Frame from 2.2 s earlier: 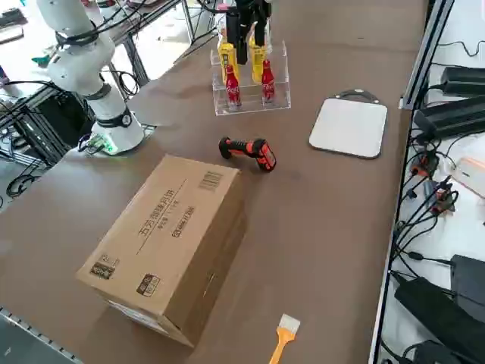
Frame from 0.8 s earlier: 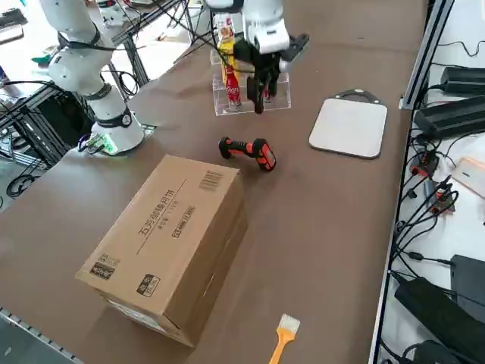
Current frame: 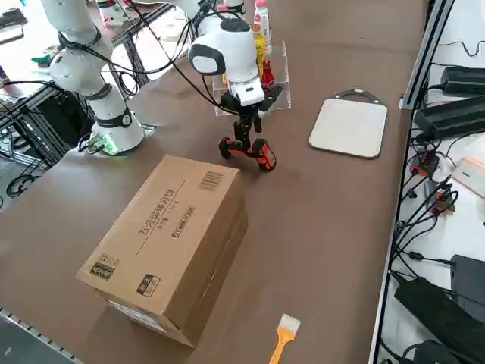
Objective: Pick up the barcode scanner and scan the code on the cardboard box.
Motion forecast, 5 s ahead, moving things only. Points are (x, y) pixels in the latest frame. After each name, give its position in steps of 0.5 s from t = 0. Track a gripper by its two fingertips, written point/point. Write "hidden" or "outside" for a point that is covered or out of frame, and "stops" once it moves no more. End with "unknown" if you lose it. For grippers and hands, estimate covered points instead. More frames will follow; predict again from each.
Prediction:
red and black barcode scanner: (249, 152) (249, 152) (249, 152) (249, 152) (249, 152) (252, 139) (248, 127) (224, 119) (203, 125) (184, 146) (180, 151)
gripper: (247, 149)/(259, 132) (246, 156)/(257, 140) (245, 163)/(255, 146) (245, 165)/(254, 148) (248, 164)/(253, 154) (251, 160)/(256, 153) (253, 134)/(257, 127) (230, 118)/(237, 110) (191, 150)/(199, 139) (177, 167)/(185, 156) (179, 167)/(187, 156)

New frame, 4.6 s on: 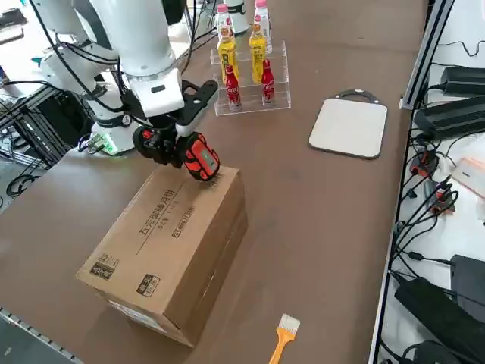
red and black barcode scanner: (180, 151) (181, 151) (182, 152) (183, 152) (195, 140) (217, 117) (232, 120) (240, 132) (241, 140) (242, 144) (243, 146)
gripper: (178, 167)/(187, 156) (179, 167)/(188, 156) (181, 168)/(189, 157) (181, 169)/(189, 157) (188, 161)/(196, 150) (215, 129)/(222, 120) (240, 130)/(246, 123) (238, 147)/(243, 140) (240, 154)/(244, 148) (241, 156)/(245, 149) (240, 157)/(248, 145)

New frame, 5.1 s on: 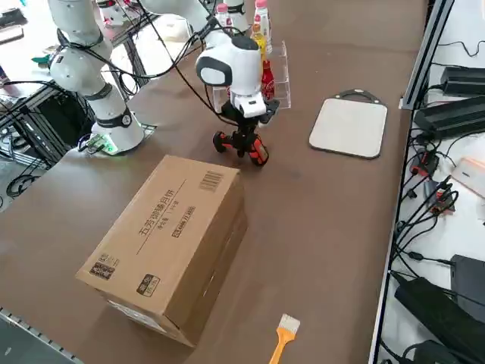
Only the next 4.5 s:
gripper: (241, 156)/(250, 142) (244, 122)/(256, 106) (234, 64)/(251, 48) (231, 39)/(251, 23) (231, 45)/(253, 27) (230, 56)/(250, 37) (224, 66)/(244, 46) (225, 64)/(244, 44) (228, 62)/(246, 42) (229, 62)/(246, 42)

